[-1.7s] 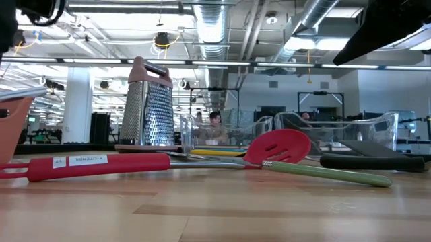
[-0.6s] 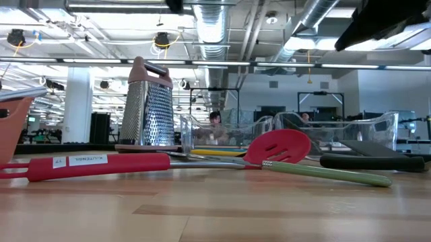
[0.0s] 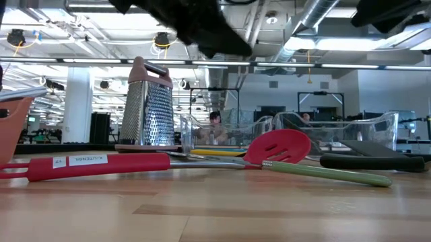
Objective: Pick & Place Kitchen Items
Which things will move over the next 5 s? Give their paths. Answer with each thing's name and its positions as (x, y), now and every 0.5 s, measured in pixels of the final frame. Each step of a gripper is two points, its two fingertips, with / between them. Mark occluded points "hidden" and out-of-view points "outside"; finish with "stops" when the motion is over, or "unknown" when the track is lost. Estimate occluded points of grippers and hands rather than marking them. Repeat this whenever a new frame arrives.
green-handled knife: (277, 167) (277, 167) (277, 167) (276, 167) (275, 167) (275, 167) hidden hidden hidden hidden (59, 45)
robot's left gripper: (249, 51)/(249, 50) (275, 45)/(275, 45) (278, 118)/(277, 118) (283, 143)/(279, 146) (279, 163)/(276, 166) (278, 175)/(277, 177) (279, 171)/(279, 172) (281, 21)/(281, 20) outside (111, 26)/(112, 25) (86, 29)/(86, 28)
robot's right gripper: (357, 22)/(357, 22) outside outside outside outside outside outside outside outside outside outside

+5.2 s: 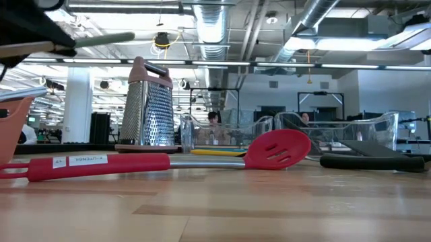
green-handled knife: (59, 45) (37, 47) (30, 58) (27, 76) (24, 93) (20, 110) stops
robot's left gripper: (75, 46)/(75, 45) (43, 51)/(43, 50) (28, 61)/(28, 60) (1, 91)/(1, 90) outside (10, 59)/outside outside outside outside outside (246, 42)/(246, 42)

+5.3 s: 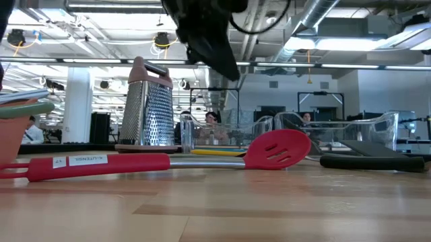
red slotted spoon: (155, 160) (155, 160) (156, 161) (155, 162) (155, 162) (156, 162) (156, 162) (162, 163) (188, 130) (221, 51) (223, 17)
robot's left gripper: (235, 77)/(235, 77) (223, 121)/(229, 117) (182, 162)/(189, 160) (188, 162)/(194, 159) (208, 119)/(214, 111) (196, 125)/(203, 117) (203, 167)/(210, 161) (211, 182)/(216, 180) (216, 154)/(216, 154) (235, 44)/(236, 43) outside

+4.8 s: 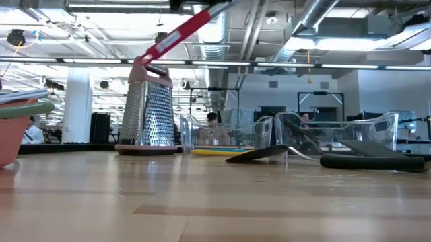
red slotted spoon: (219, 8) (230, 31) (240, 55) (239, 85) (234, 112) (228, 123) (229, 131) stops
robot's left gripper: (230, 3)/(230, 3) (233, 8)/(233, 8) (249, 45)/(249, 45) (238, 83)/(238, 83) (234, 111)/(234, 111) (231, 121)/(231, 121) (233, 114)/(238, 114) (248, 65)/(250, 63) (269, 19)/(269, 19) outside (207, 3)/(207, 3)
robot's right gripper: outside outside outside outside outside outside outside outside outside outside (346, 43)/(346, 43)

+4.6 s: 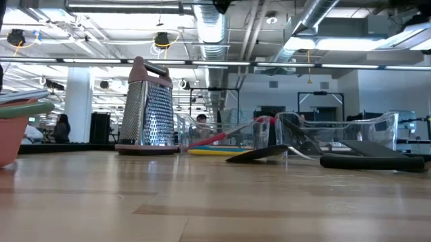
black serving spoon with metal neck: (325, 158) (325, 158) (325, 158) (325, 158) (324, 153) (324, 158) (320, 139) (314, 107) (310, 74) (318, 55) (324, 90)
robot's left gripper: outside (189, 8)/(189, 8) (119, 4)/(119, 4) (109, 6)/(109, 6) (109, 6)/(109, 6) (112, 15)/(111, 15) stops
robot's right gripper: (399, 1)/(399, 1) (338, 51)/(338, 51) (304, 80)/(304, 80) (296, 117)/(299, 119) (296, 164)/(304, 161) (285, 156)/(294, 155) (286, 165)/(294, 163) (276, 148)/(278, 148) (268, 80)/(269, 79) (299, 50)/(302, 49) (314, 82)/(317, 81)

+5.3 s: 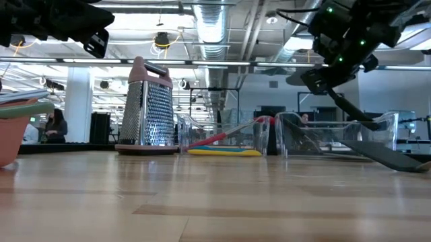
black serving spoon with metal neck: (333, 99) (330, 109) (319, 124) (313, 130) (311, 133) stops
dark spatula with wooden neck: (397, 158) (397, 158) (397, 158) (397, 158) (397, 158) (397, 158) (397, 158) (394, 158) (391, 159) (387, 159) (349, 89)
robot's left gripper: (112, 17)/(112, 17) (112, 17)/(112, 17) (112, 17)/(112, 17) (112, 17)/(112, 17) (112, 17)/(112, 17) (112, 17)/(112, 17) (112, 17)/(112, 17) (113, 20)/(113, 20) (116, 46)/(116, 46) stops
robot's right gripper: (319, 90)/(323, 89) (317, 101)/(321, 100) (305, 110)/(315, 106) (289, 93)/(303, 85) (307, 87)/(316, 81) (367, 75)/(378, 80) outside outside outside outside (403, 58)/(405, 57)

